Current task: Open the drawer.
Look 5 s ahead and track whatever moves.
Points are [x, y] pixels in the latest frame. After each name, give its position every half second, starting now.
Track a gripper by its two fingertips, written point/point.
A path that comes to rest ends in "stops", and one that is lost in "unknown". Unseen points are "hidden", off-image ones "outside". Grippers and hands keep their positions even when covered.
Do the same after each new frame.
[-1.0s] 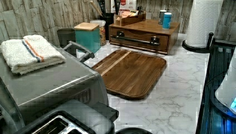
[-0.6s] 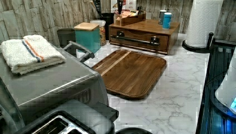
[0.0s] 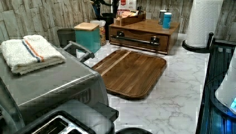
wooden drawer with black handle: [143, 35] [143, 35] [143, 35] [143, 35] [143, 35] [143, 35] [143, 35] [143, 35] [143, 36] [141, 37] [138, 40]
black robot gripper: [98, 19]/[115, 16] [110, 27]/[121, 23] [118, 28]/[129, 23] [126, 30]/[136, 24] [131, 36]/[139, 29] [128, 40]/[136, 33] [131, 47]/[139, 40] [128, 51]/[138, 43] [125, 48]/[135, 41] [119, 51]/[131, 44] [114, 56]/[126, 48]

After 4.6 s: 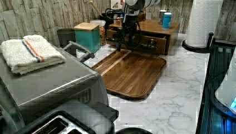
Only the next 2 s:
wooden drawer with black handle: [140, 37] [137, 41] [134, 43] [132, 45] [132, 45]
black robot gripper: [118, 51]/[130, 44] [113, 57]/[125, 49] [109, 60]/[121, 52] [106, 63]/[119, 54] [105, 62]/[118, 54]

